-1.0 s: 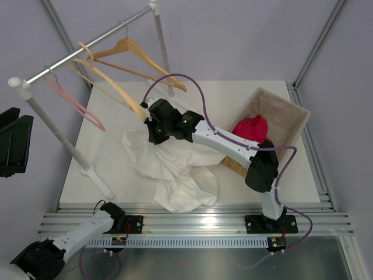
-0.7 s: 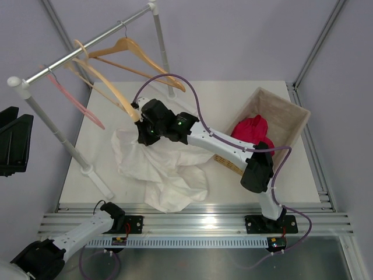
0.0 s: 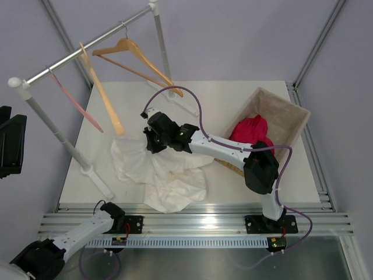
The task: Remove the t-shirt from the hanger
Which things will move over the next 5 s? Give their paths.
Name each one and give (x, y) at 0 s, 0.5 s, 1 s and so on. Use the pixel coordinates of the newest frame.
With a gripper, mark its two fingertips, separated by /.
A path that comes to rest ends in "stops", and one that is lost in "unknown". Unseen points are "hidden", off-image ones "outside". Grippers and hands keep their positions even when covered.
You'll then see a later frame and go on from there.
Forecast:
white t-shirt: (161, 172) (162, 172) (164, 172) (164, 172) (165, 173) (185, 156) (237, 110) (264, 109) (257, 123) (269, 129) (263, 138)
pink hanger: (76, 102) (74, 102) (73, 103) (70, 102) (68, 101) (69, 103) (67, 102) (69, 102) (71, 101) stops
robot's left gripper: (8, 105)/(22, 113) (8, 105)/(23, 113) (8, 104)/(24, 113) (12, 101)/(28, 110) (22, 102)/(39, 111) (36, 94)/(56, 101) (35, 84)/(53, 91) (44, 87)/(62, 94) (36, 93)/(55, 101) (40, 91)/(58, 99) (44, 93)/(63, 100)
robot's right gripper: (149, 149)/(149, 149) (147, 155)/(147, 155) (184, 151)/(192, 148) (167, 175)/(184, 167) (159, 169)/(176, 165) (185, 161)/(185, 161) (266, 101)/(266, 101) (273, 86)/(273, 86) (278, 126)/(278, 126) (297, 109)/(297, 109) (260, 123)/(260, 123)

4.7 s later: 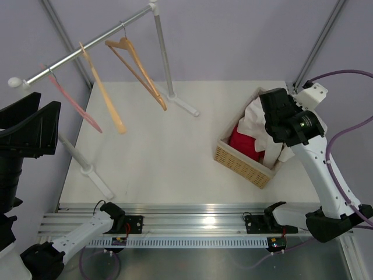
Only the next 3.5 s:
white t-shirt: (273, 129) (256, 143) (255, 139) (255, 137) (255, 140) (261, 142) stops
wooden hanger with metal hook: (136, 71) (138, 69) (138, 68) (137, 66) (138, 64) stops
pink hanger: (74, 101) (73, 99) (74, 98) (74, 98) (73, 98) (72, 97) (71, 96) (69, 95)
robot's left gripper: (40, 91)/(59, 99) (49, 95)/(68, 102) (46, 99)/(67, 107) (76, 100)/(98, 108) (105, 94)/(127, 100) (109, 89)/(132, 95) (117, 86)/(141, 88) (143, 102)/(164, 105)
robot's right gripper: (294, 115)/(294, 115) (249, 127)/(249, 127) (252, 120)/(262, 125) (260, 114)/(266, 117) (250, 115)/(250, 115) (262, 136)/(262, 136) (263, 105)/(282, 117) (253, 111)/(271, 115)

